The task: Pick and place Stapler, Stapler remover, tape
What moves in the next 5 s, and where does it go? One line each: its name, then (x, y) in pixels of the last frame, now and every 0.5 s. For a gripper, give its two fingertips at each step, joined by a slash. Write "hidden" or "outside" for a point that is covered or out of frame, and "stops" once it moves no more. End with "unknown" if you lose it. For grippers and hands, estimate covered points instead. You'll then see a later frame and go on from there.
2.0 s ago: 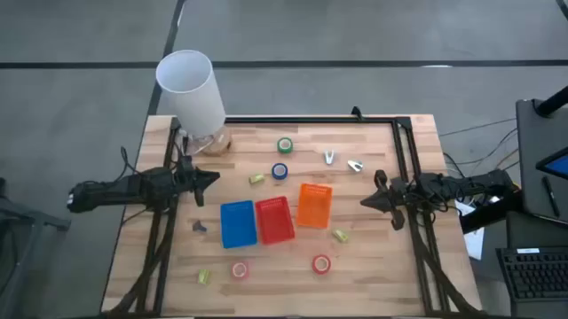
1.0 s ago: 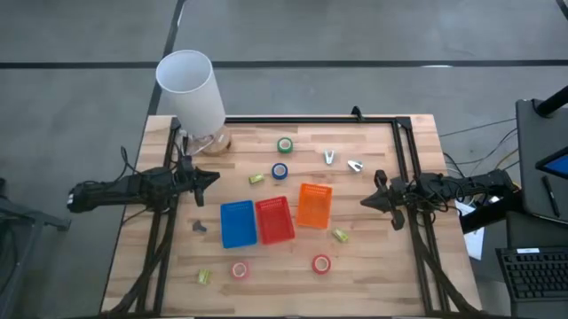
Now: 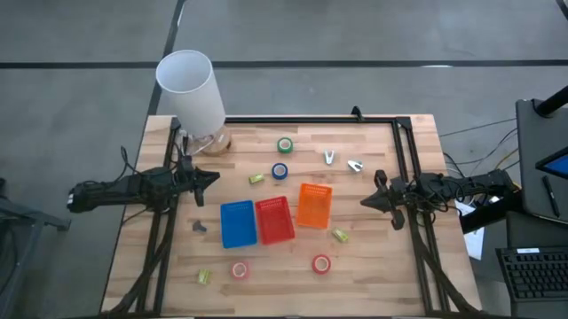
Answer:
robot's right gripper: (361, 203)/(361, 203) (366, 184)/(366, 184) (354, 172)/(354, 172) (342, 186)/(342, 186) (340, 214)/(340, 214) (340, 237)/(342, 231) (341, 241)/(344, 233) (340, 239)/(343, 231) stops

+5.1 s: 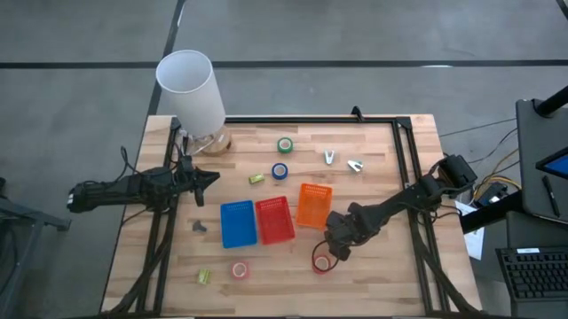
robot's right gripper: (340, 236)/(342, 230) (344, 233)/(347, 227) (322, 213)/(325, 207) (319, 205)/(322, 199) (318, 207)/(321, 199) (317, 208)/(321, 195) (319, 203)/(324, 192) (328, 191)/(334, 181) (344, 180)/(351, 171) (351, 172)/(358, 164) (352, 170)/(359, 163)

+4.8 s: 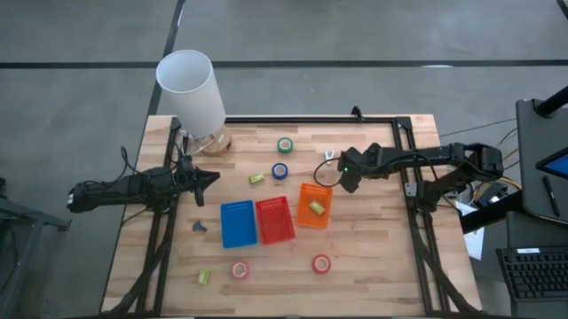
white staple remover: hidden hidden hidden hidden hidden hidden (291, 207) (279, 219) (280, 224) (280, 230) (280, 231)
robot's right gripper: (352, 171)/(359, 163) (352, 172)/(359, 165) (354, 171)/(357, 167) (355, 169)/(355, 169) (347, 170)/(347, 170) (327, 185)/(327, 185) (294, 216)/(294, 216) (282, 222)/(282, 222) (283, 225)/(283, 224) (286, 223)/(286, 218) (313, 180)/(316, 174)

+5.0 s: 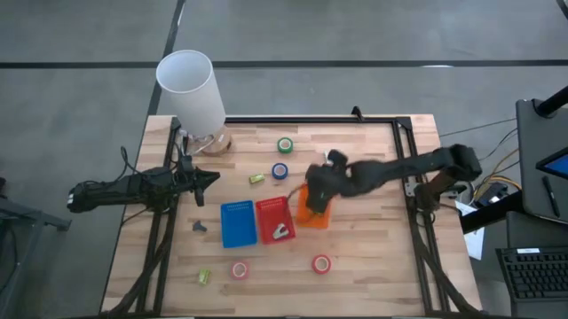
light blue staple remover: (329, 157) hidden hidden hidden hidden hidden hidden hidden hidden (281, 207) (279, 212)
robot's right gripper: (313, 180)/(316, 174) (337, 152)/(341, 150) (335, 152)/(339, 150) (331, 156)/(335, 155) (330, 155)/(333, 154) (331, 155)/(332, 155) (331, 154)/(331, 154) (322, 159)/(322, 159) (295, 179)/(295, 179) (283, 208)/(283, 208) (280, 210)/(280, 210)

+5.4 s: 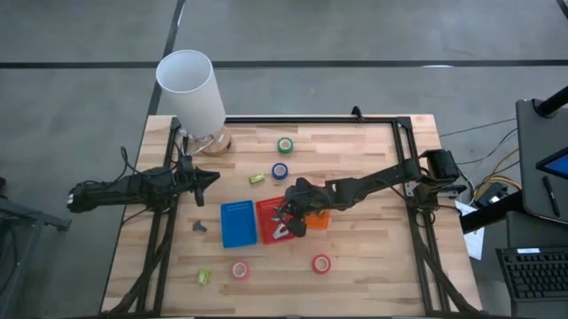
robot's right gripper: (281, 211)/(281, 211) (281, 210)/(281, 210) (281, 210)/(281, 210) (281, 213)/(282, 208) (280, 215)/(282, 207) (282, 222)/(283, 215) (291, 231)/(291, 225) (296, 236)/(296, 230) (296, 236)/(296, 229) (296, 235)/(295, 230) (297, 217)/(297, 217)

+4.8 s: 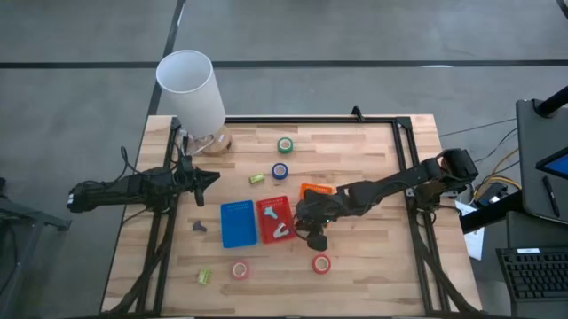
robot's right gripper: (296, 229)/(296, 227) (301, 211)/(301, 211) (316, 207)/(316, 207) (340, 207)/(340, 207) (352, 203)/(352, 203) (360, 199)/(360, 199) (363, 209)/(363, 209) stops

